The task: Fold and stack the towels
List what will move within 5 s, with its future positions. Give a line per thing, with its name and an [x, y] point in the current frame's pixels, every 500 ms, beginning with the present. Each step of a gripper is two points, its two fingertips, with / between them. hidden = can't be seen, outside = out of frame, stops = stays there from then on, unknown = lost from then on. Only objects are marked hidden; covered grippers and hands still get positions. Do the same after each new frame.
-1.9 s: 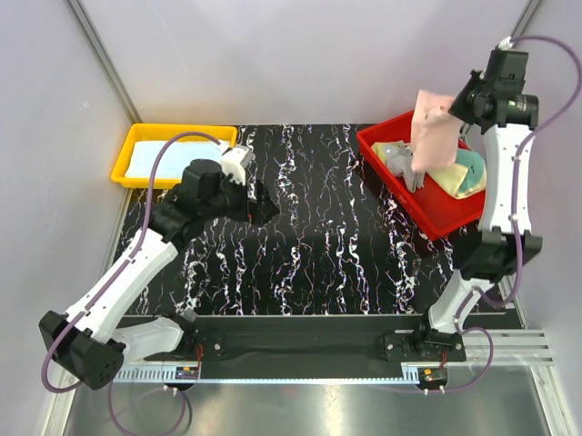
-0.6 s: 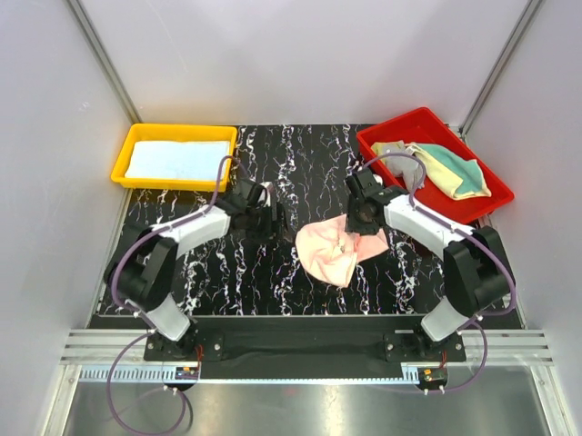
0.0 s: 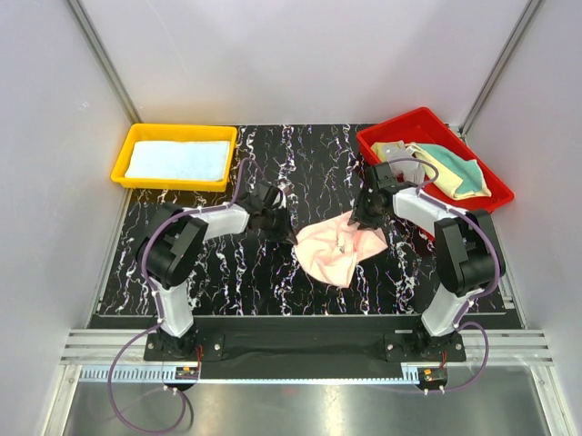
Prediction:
pink towel: [337, 248] [331, 254] [332, 255] [331, 257] [326, 261] [325, 260] [328, 260] [328, 260] [329, 260] [330, 260] [329, 252]
robot's left gripper: [297, 242]/[297, 242] [286, 263]/[292, 262] [283, 233]/[298, 232] [302, 227]/[316, 228] [257, 230]/[275, 226] [259, 243]/[276, 239] [260, 243]/[278, 244] [266, 215]/[283, 222] [272, 224]/[285, 232] [275, 234]/[286, 241] [281, 236]/[281, 236]
robot's right gripper: [349, 223]/[358, 227] [342, 221]/[342, 221] [353, 218]/[353, 218] [355, 251]/[355, 251] [291, 271]/[291, 271] [314, 278]/[314, 278] [354, 256]/[354, 256] [356, 248]/[356, 248] [359, 246]/[359, 246] [358, 245]/[358, 245] [355, 239]/[355, 239]

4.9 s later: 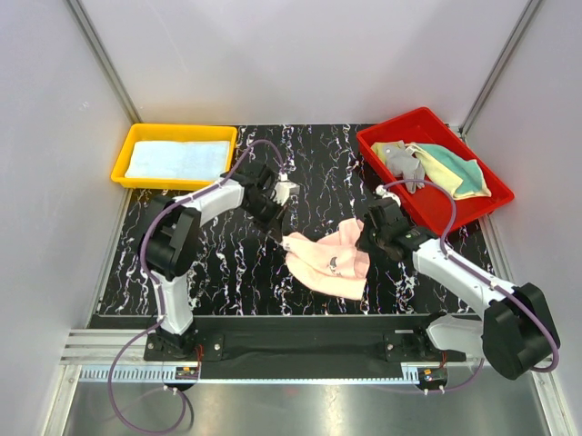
pink towel: [330, 260] [323, 195] [334, 209] [289, 246] [270, 263] [270, 263] [269, 263] [269, 263] [270, 256] [309, 238] [319, 237]
robot's left gripper: [281, 240]/[281, 240] [268, 146]/[268, 146] [264, 169]/[264, 169] [273, 183]/[273, 183] [266, 213]/[266, 213] [269, 204]/[269, 204] [269, 204]/[269, 204] [269, 204]/[269, 204] [258, 199]/[258, 199] [263, 181]/[263, 181] [253, 183]/[253, 183]
robot's right gripper: [357, 243]/[357, 243] [354, 159]/[354, 159] [411, 175]/[411, 175] [358, 189]/[363, 187] [315, 234]/[323, 233] [267, 252]/[279, 244] [265, 253]/[274, 243] [273, 249]/[276, 246] [292, 237]/[292, 237] [369, 202]/[369, 202] [376, 219]/[376, 219]

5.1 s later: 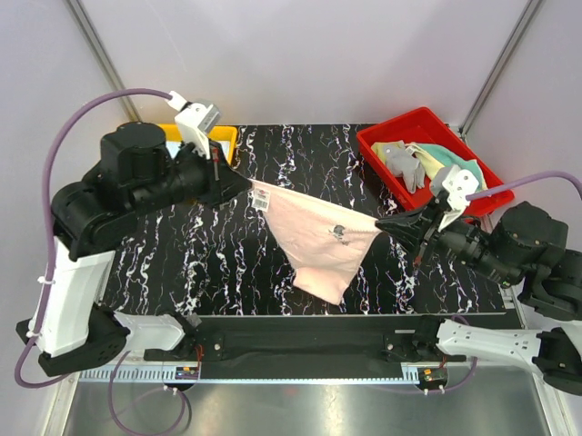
pink towel: [318, 238] [314, 243] [310, 224] [307, 189] [306, 156] [312, 186] [317, 220] [308, 223] [299, 214] [293, 210] [291, 214]
robot's left gripper: [248, 181]/[248, 181] [240, 189]/[240, 189] [241, 161]/[241, 161] [245, 107]/[245, 107] [244, 108]/[244, 108] [230, 145]/[230, 145] [252, 140]/[252, 140] [260, 121]/[260, 121] [260, 144]/[260, 144] [250, 174]/[250, 174] [246, 204]/[246, 204]
robot's right gripper: [372, 220]/[372, 220] [379, 227]/[379, 227] [368, 168]/[368, 168] [346, 114]/[346, 114] [348, 103]/[348, 103] [377, 156]/[377, 156] [370, 135]/[370, 135] [347, 131]/[347, 131] [339, 145]/[339, 145] [331, 186]/[331, 186] [329, 205]/[329, 205]

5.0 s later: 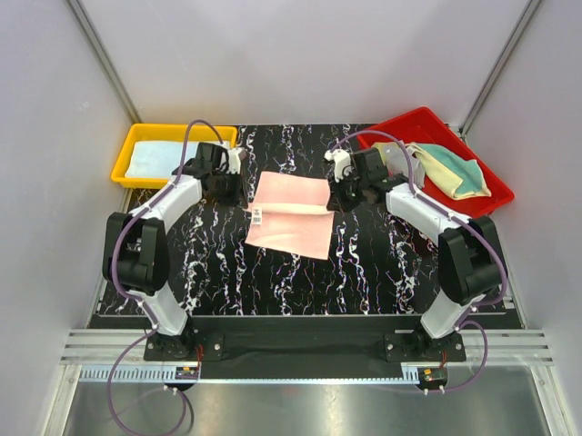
pink towel: [291, 214] [291, 221] [293, 225] [294, 228] [297, 231] [298, 233] [297, 233] [297, 232] [297, 231] [297, 229] [297, 226]
robot's left gripper: [246, 205]/[246, 205] [248, 219]/[248, 219] [249, 213]/[249, 213] [239, 231]/[243, 231] [237, 240]/[248, 240] [253, 259]/[256, 259] [247, 227]/[261, 225] [256, 210]/[265, 209] [265, 203]/[265, 203] [263, 192]/[269, 191] [242, 230]/[252, 228]
robot's right gripper: [329, 207]/[329, 207] [333, 219]/[333, 219] [337, 215]/[337, 215] [334, 249]/[336, 249] [332, 265]/[341, 264] [341, 247]/[348, 246] [344, 230]/[353, 231] [337, 211]/[343, 213] [339, 212]/[339, 212] [338, 207]/[342, 208] [341, 208]/[351, 212]

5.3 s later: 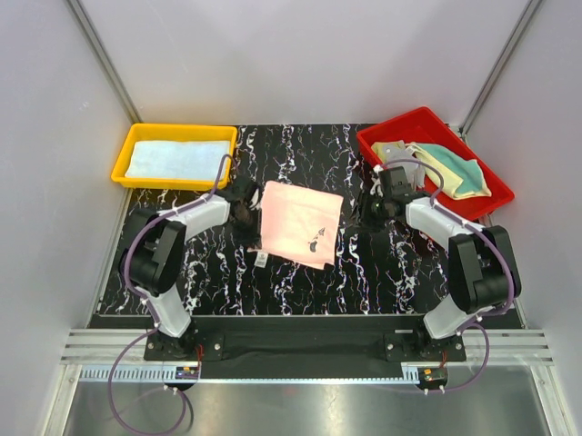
pink towel: [297, 224] [295, 231] [294, 232] [294, 232] [293, 232] [293, 232] [293, 232] [293, 232] [292, 226] [290, 213] [291, 211]
robot's left gripper: [254, 247]/[260, 246] [258, 264]/[266, 264] [252, 270]/[264, 267] [252, 274]/[265, 268] [254, 273]/[265, 268] [248, 273]/[260, 264] [251, 273]/[260, 266] [256, 270]/[256, 270] [255, 228]/[255, 228] [245, 160]/[245, 160] [253, 153]/[253, 153]
robot's right gripper: [346, 225]/[354, 229] [351, 230]/[360, 233] [344, 248]/[353, 252] [337, 257]/[346, 263] [336, 257]/[341, 261] [335, 256]/[340, 260] [334, 255]/[338, 259] [334, 255]/[337, 258] [331, 227]/[331, 227] [317, 147]/[317, 147] [314, 145]/[314, 145]

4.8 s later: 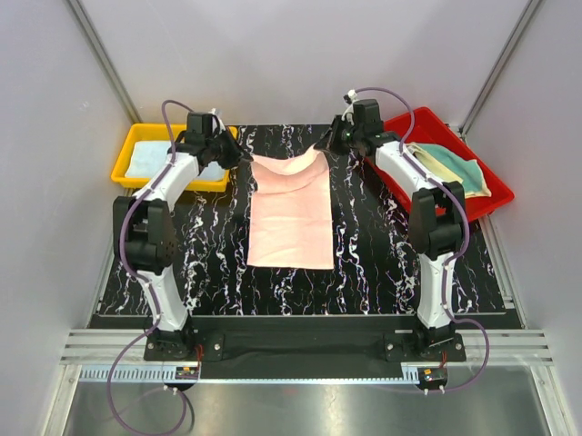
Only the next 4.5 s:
pink towel: [291, 212] [290, 209] [290, 208] [291, 217] [291, 223] [291, 228] [290, 233] [290, 234] [291, 237] [292, 242]
robot's left gripper: [251, 158]/[251, 158] [253, 145]/[253, 145] [253, 153]/[253, 153] [252, 188]/[252, 188] [251, 218]/[251, 218] [247, 241]/[247, 241] [247, 252]/[247, 252] [246, 254]/[246, 254] [245, 248]/[245, 248] [244, 256]/[244, 256]
robot's right gripper: [316, 147]/[316, 147] [313, 144]/[313, 144] [316, 141]/[316, 141] [325, 192]/[325, 192] [330, 222]/[330, 222] [328, 235]/[328, 235] [323, 248]/[326, 250] [327, 250]/[327, 250] [328, 245]/[328, 245] [328, 258]/[328, 258]

